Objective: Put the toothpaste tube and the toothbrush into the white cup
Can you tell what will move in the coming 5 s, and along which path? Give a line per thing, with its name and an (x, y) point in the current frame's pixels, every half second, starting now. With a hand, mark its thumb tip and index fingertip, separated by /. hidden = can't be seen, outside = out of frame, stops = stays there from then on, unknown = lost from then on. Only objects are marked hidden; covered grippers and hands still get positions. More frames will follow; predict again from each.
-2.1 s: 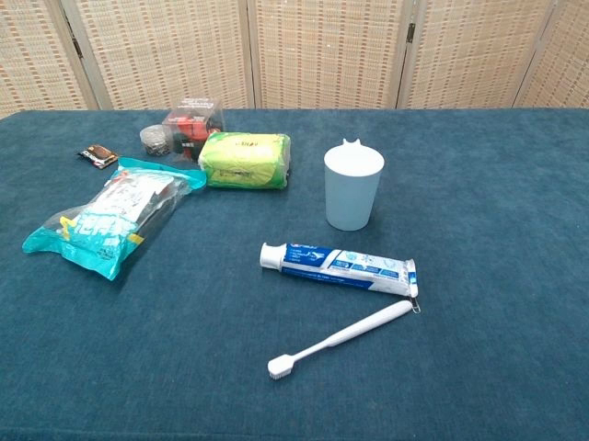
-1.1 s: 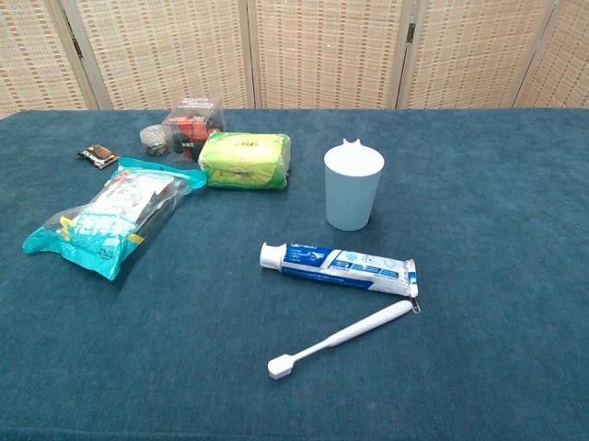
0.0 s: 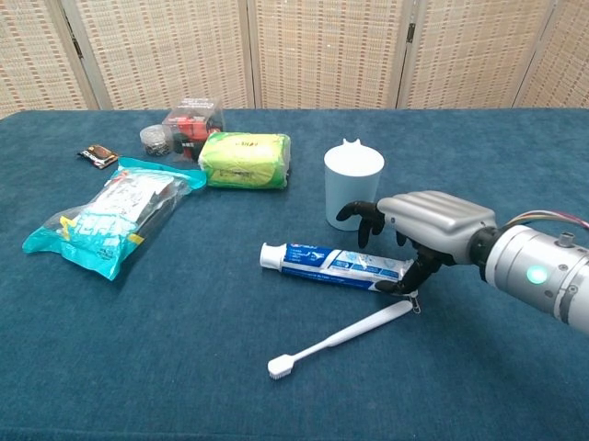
blue and white toothpaste tube: (339, 267) (339, 267) (352, 256) (452, 203) (527, 188) (534, 216) (531, 240) (533, 243) (533, 243) (532, 243) (514, 242)
five-fingered robot hand: (377, 286)/(338, 218) (370, 291)/(336, 239) (383, 274)/(360, 239) (482, 214)/(459, 184) (560, 191)/(533, 168) (552, 200)/(505, 166) (524, 204)/(452, 147) (530, 234)/(462, 176) (515, 252)/(471, 205) (496, 254)/(475, 221) (480, 248)/(466, 221)

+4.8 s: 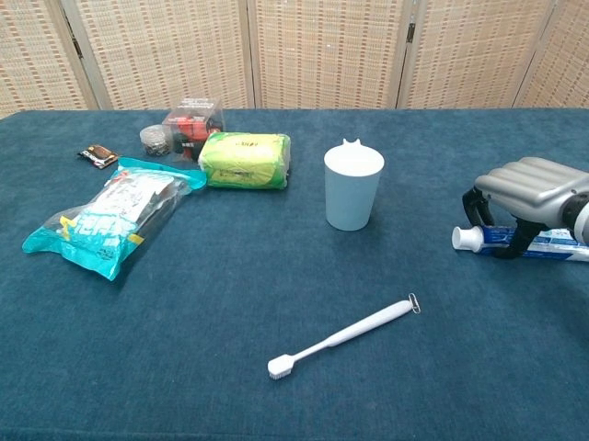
blue and white toothpaste tube: (531, 243) (490, 241) (432, 206) (439, 198) (480, 207) (516, 228) (538, 246) (537, 246) (537, 246) (536, 246) (523, 241)
five-fingered robot hand: (492, 253)/(479, 227) (461, 242)/(447, 213) (424, 200)/(419, 161) (441, 188)/(439, 144) (495, 196)/(493, 156) (553, 191)/(544, 147) (587, 210)/(561, 158) (573, 250)/(532, 203) (551, 262)/(512, 225) (534, 264)/(505, 233) (507, 257)/(487, 230)

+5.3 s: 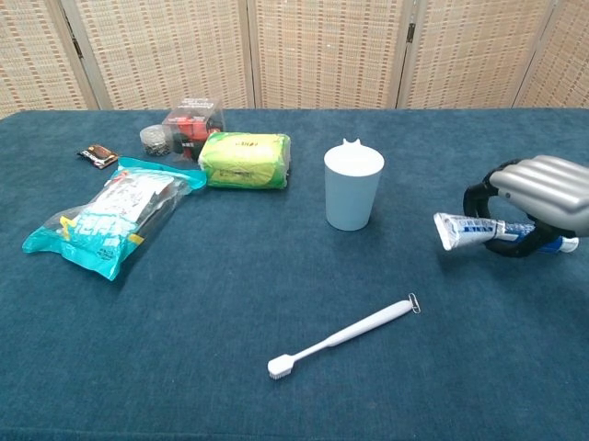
blue and white toothpaste tube: (504, 234) (472, 163) (418, 89) (367, 76) (354, 110) (353, 141) (353, 153) stops
five-fingered robot hand: (486, 244)/(471, 219) (468, 159)/(464, 127) (422, 74)/(429, 44) (370, 54)/(381, 31) (356, 92)/(366, 67) (355, 126)/(364, 101) (358, 139)/(365, 95) (382, 110)/(382, 56) (424, 82)/(409, 63) (417, 218)/(393, 194) (379, 336)/(337, 301)

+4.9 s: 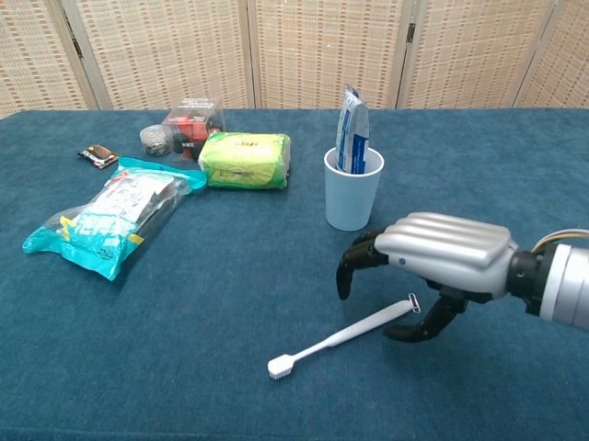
white toothbrush: (341, 337) (341, 337) (341, 337) (338, 336) (348, 310) (376, 217) (404, 110) (406, 82) (407, 75) (395, 85) (388, 101)
five-fingered robot hand: (386, 332)/(343, 297) (352, 352)/(313, 319) (341, 351)/(314, 327) (334, 347)/(321, 336) (343, 321)/(335, 313) (376, 231)/(366, 220) (408, 122)/(396, 110) (403, 84)/(389, 80) (405, 73)/(392, 75) (395, 74)/(382, 80) (389, 87)/(375, 93)

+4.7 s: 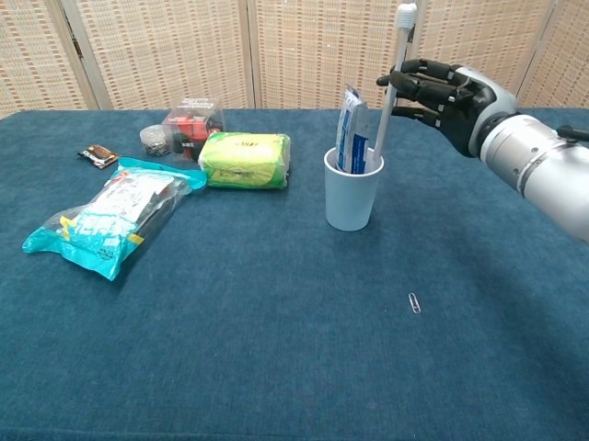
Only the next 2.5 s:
white toothbrush: (391, 91) (387, 108) (380, 142) (375, 162) stops
five-fingered robot hand: (392, 76)/(378, 83) (387, 95)/(374, 99) (390, 100)/(381, 93) (444, 98)/(427, 84) (522, 89)/(489, 76) outside

